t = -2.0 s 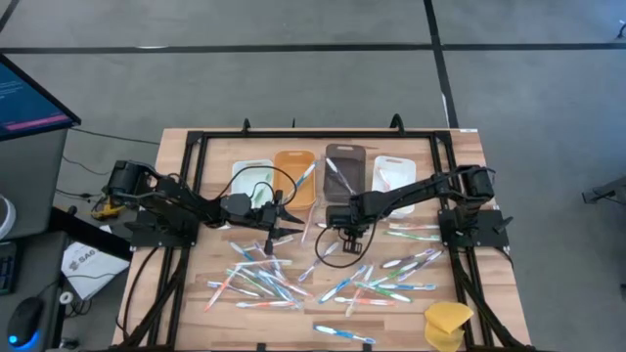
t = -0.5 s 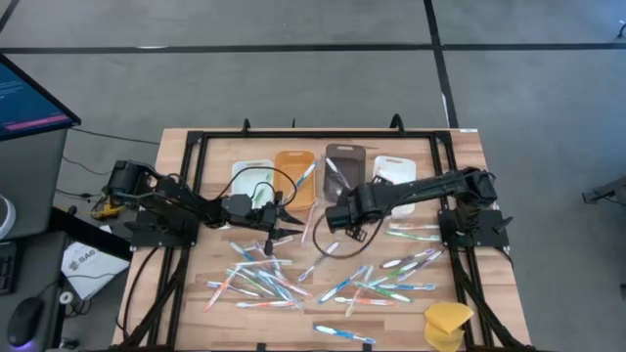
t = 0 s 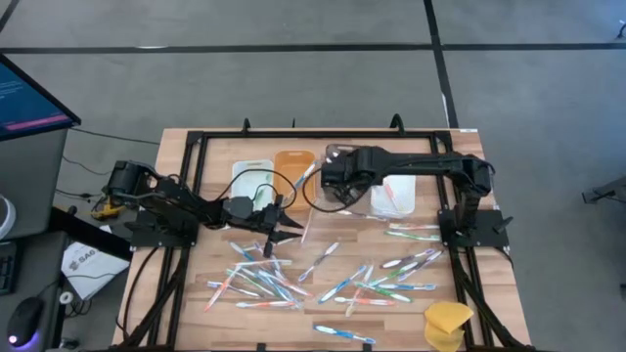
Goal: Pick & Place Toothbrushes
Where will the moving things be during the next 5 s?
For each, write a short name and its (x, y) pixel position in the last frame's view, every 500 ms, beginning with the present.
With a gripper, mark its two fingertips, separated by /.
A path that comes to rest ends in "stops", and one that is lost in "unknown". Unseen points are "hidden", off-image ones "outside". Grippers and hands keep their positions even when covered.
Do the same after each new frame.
purple toothbrush: (339, 174) (335, 158) (337, 167) (338, 171) (339, 175) stops
robot's left gripper: (303, 230)/(302, 236) (302, 232)/(301, 239) (302, 233)/(301, 240) (302, 233)/(301, 240) (302, 233)/(301, 240) (302, 233)/(301, 240) (302, 233)/(301, 240) (302, 233)/(300, 240) (301, 243)/(300, 250) (307, 259)/(304, 266) (275, 290)/(271, 297)
robot's right gripper: (360, 175)/(360, 175) (350, 166)/(350, 166) (348, 174)/(348, 174) (350, 175)/(350, 175) (351, 182)/(351, 182) (350, 184)/(351, 183) (350, 182)/(356, 178) (340, 180)/(345, 174) (355, 196)/(361, 189) (374, 217)/(380, 208) (386, 215)/(392, 208)

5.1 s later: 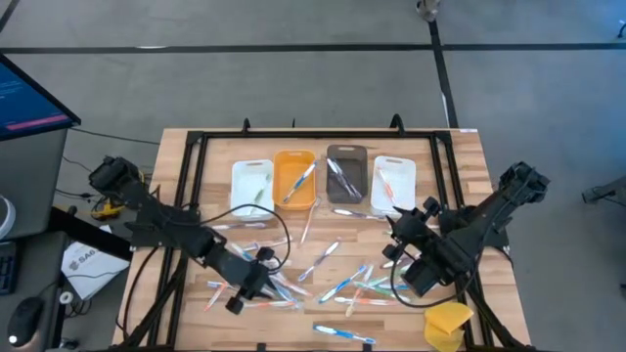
blue toothbrush: (282, 290) (282, 290) (281, 290) (280, 290) (279, 289) (279, 282) (279, 275) (281, 264) (284, 256) (286, 253) (287, 251)
blue toothbrush: (250, 259) (250, 259) (251, 260) (251, 260) (251, 261) (252, 260) (252, 259) (255, 259) (258, 257) (259, 255) (261, 252)
orange toothbrush: (222, 288) (222, 288) (222, 288) (222, 288) (222, 288) (221, 294) (219, 300) stops
orange toothbrush: (287, 284) (287, 284) (287, 283) (287, 282) (287, 282) (287, 275) (287, 269) (288, 266) (289, 266) stops
robot's left gripper: (275, 290)/(272, 297) (275, 290)/(271, 296) (275, 285)/(272, 291) (272, 280)/(269, 287) (271, 280)/(268, 286) (268, 279)/(268, 281) (269, 273)/(269, 274) (273, 262)/(272, 263) (277, 251)/(277, 252) (287, 248)/(286, 249) (284, 251)/(284, 252)
robot's right gripper: (387, 215)/(393, 208) (385, 211)/(391, 204) (378, 217)/(384, 210) (378, 218)/(383, 211) (377, 218)/(383, 211) (377, 218)/(383, 211) (377, 219)/(383, 212) (376, 224)/(382, 217) (376, 238)/(381, 230) stops

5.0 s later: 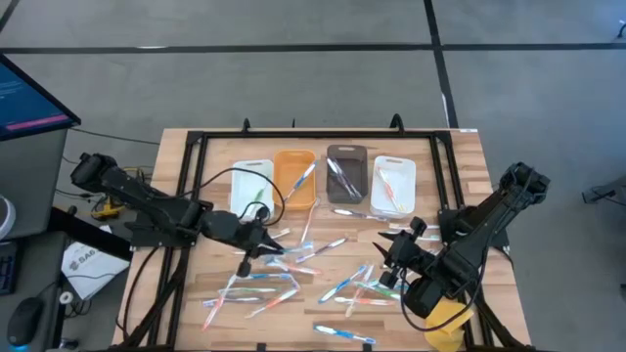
blue toothbrush: (288, 251) (288, 250) (281, 239) (282, 228) (285, 224) (286, 222) (286, 222) (286, 223) (286, 223) (287, 222) (288, 211)
blue toothbrush: (261, 252) (261, 252) (264, 247) (268, 240) (270, 238) (270, 237) (270, 237) (273, 237) (286, 238) (311, 242) (329, 245)
purple toothbrush: (321, 250) (321, 250) (321, 250) (321, 250) (321, 250) (321, 250) (321, 250) (321, 250) (321, 250) (335, 253) (358, 256)
robot's left gripper: (284, 250)/(284, 251) (283, 250)/(283, 251) (282, 233)/(281, 234) (288, 228)/(288, 229) (289, 224)/(288, 226) (289, 224)/(288, 225) (288, 224)/(288, 226) (289, 225)/(288, 227) (289, 225)/(288, 227) (289, 226)/(289, 227) (291, 219)/(291, 220)
robot's right gripper: (374, 242)/(378, 234) (374, 242)/(378, 234) (370, 239)/(375, 231) (341, 242)/(348, 225) (317, 246)/(322, 228) (291, 246)/(296, 227) (283, 240)/(286, 223) (287, 237)/(287, 236) (293, 239)/(293, 239) (311, 238)/(312, 238) (315, 244)/(317, 234)

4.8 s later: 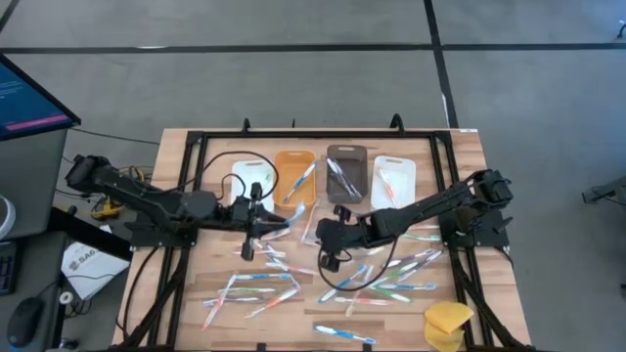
blue toothbrush: (289, 221) (288, 195) (287, 170) (292, 165) (297, 169) (296, 168) (300, 175) (297, 180) (294, 183) stops
robot's left gripper: (290, 222)/(290, 223) (292, 207)/(292, 209) (285, 177)/(286, 179) (286, 173)/(286, 174) (293, 177)/(294, 177) (291, 174)/(291, 175) (293, 181)/(294, 182) (290, 184)/(292, 185) (290, 182)/(294, 186) (291, 198)/(294, 203) (262, 229)/(262, 235)
robot's right gripper: (316, 242)/(318, 236) (319, 247)/(321, 235) (325, 255)/(327, 242) (327, 253)/(329, 241) (328, 253)/(330, 241) (329, 253)/(331, 240) (329, 247)/(330, 235) (329, 247)/(331, 235) (330, 250)/(331, 237) (331, 253)/(332, 241) (332, 257)/(333, 244)

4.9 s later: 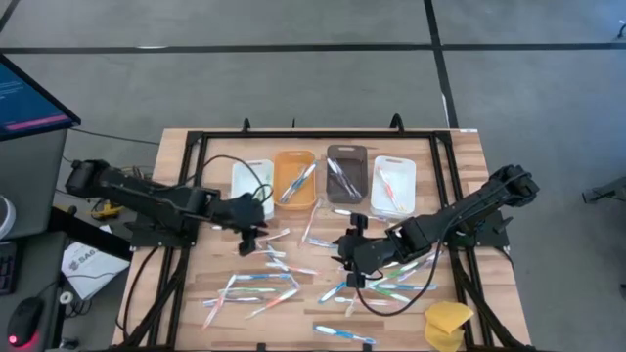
robot's left gripper: (266, 226)/(267, 233) (257, 230)/(257, 236) (255, 223)/(255, 231) (247, 230)/(247, 237) (243, 261)/(241, 268) (251, 281)/(249, 288) (252, 291)/(250, 299) (254, 290)/(252, 297) (253, 290)/(251, 297) (257, 284)/(255, 292) (256, 283)/(254, 290)

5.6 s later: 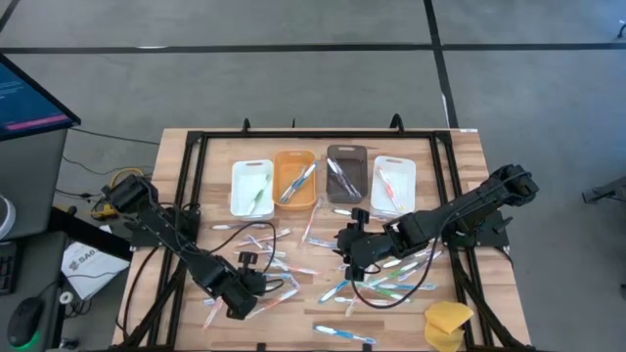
green toothbrush: (247, 289) (248, 289) (248, 289) (249, 284) (252, 275) (259, 260) (260, 219) (257, 180) (253, 171) (249, 178) (248, 183)
orange toothbrush: (219, 302) (219, 302) (219, 302) (219, 302) (222, 299) (221, 313) stops
robot's left gripper: (257, 283)/(255, 291) (257, 284)/(256, 291) (257, 289)/(257, 290) (257, 283)/(257, 284) (259, 281)/(259, 281) (269, 261)/(269, 261) (268, 222)/(268, 223) (260, 173)/(260, 174) (257, 164)/(257, 164) (254, 173)/(255, 173) (253, 180)/(253, 181)
robot's right gripper: (334, 250)/(335, 239) (333, 250)/(335, 239) (333, 250)/(334, 239) (336, 257)/(337, 245) (338, 266)/(339, 254) (339, 272)/(340, 260) (339, 280)/(340, 267) stops

